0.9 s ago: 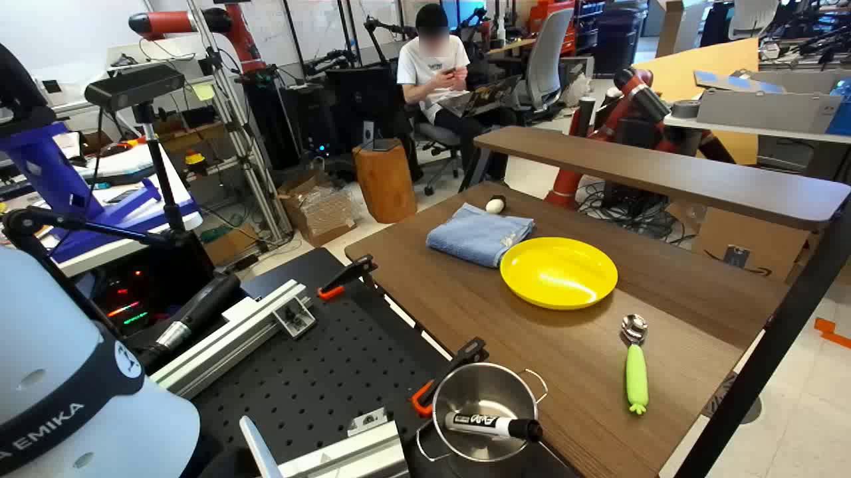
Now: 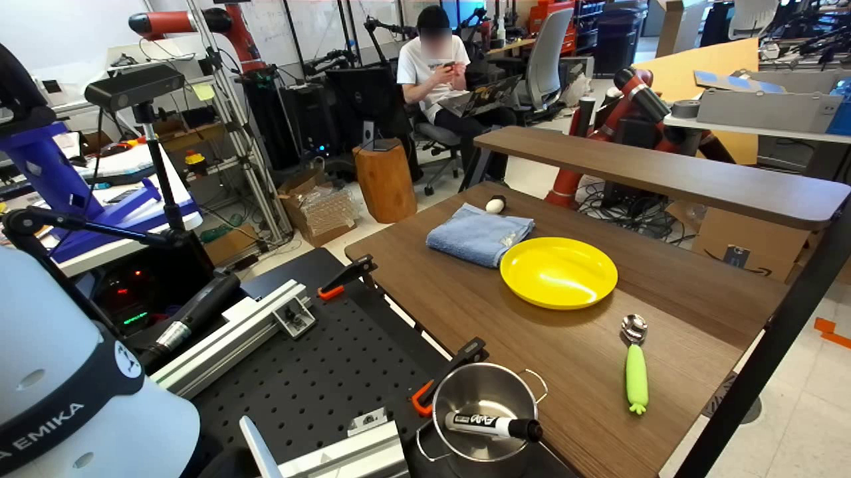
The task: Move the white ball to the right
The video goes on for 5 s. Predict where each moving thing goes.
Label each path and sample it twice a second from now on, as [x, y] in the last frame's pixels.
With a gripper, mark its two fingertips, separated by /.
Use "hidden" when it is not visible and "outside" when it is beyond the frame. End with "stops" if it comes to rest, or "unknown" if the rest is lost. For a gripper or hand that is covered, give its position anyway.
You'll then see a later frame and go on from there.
gripper: outside [420, 8]/[387, 12] [453, 67]/[420, 62] [468, 122]/[437, 110] [480, 153]/[452, 138] [497, 163]/[469, 149] [503, 180]/[476, 167] [502, 200]/[477, 187] [504, 208]/[481, 196] [501, 214]/[491, 209] [498, 209]/[493, 206]

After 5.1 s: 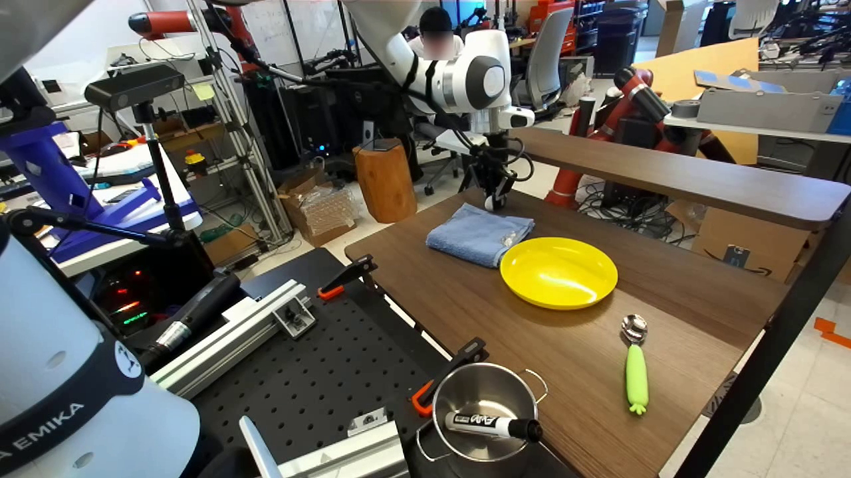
white ball with dark cap: [495, 202] [488, 189] [522, 195] [557, 203] [587, 217] [615, 232] [628, 249] [641, 266] stops
gripper: [497, 208]/[492, 206] [491, 196]/[486, 195] [503, 204]/[496, 203] [562, 212]/[554, 209] [593, 222]/[586, 217] [618, 243]/[611, 237] [636, 265]/[629, 258] [641, 279]/[636, 271] [646, 282]/[634, 263] [653, 282]/[631, 249] [664, 256]/[640, 224]

